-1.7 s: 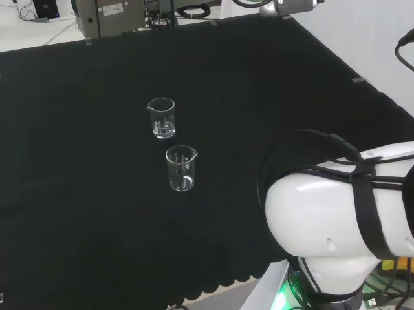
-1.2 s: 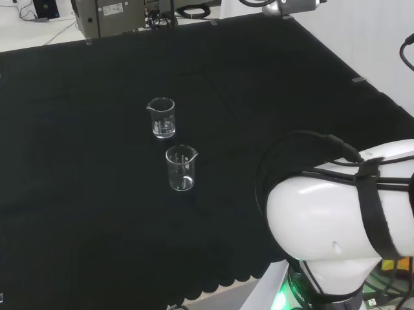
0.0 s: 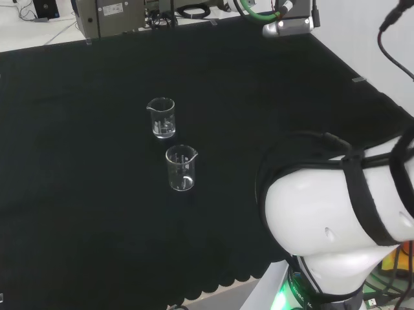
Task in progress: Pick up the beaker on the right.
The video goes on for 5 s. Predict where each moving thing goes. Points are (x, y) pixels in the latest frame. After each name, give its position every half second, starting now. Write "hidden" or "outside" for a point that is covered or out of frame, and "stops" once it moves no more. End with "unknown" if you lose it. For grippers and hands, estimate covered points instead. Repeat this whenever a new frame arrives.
robot's hand: outside (221, 14) (219, 47) (221, 10) (205, 26) (196, 69) (195, 73) (183, 83) (176, 91) (173, 100) (170, 102)

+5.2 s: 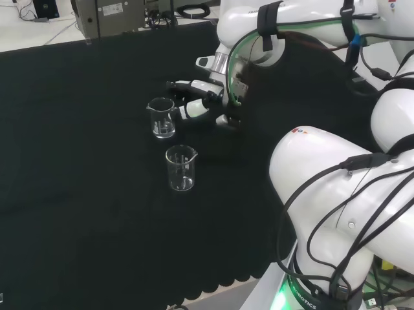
glass beaker with clear liquid: (162, 118) (162, 118) (162, 118) (162, 118) (162, 118) (162, 118) (161, 118) (160, 118) (163, 118) (168, 97) (177, 74)
robot's hand: (167, 102) (160, 104) (156, 107) (155, 108) (158, 110) (152, 113) (150, 115) (150, 115) (152, 115) (154, 98) (163, 74)

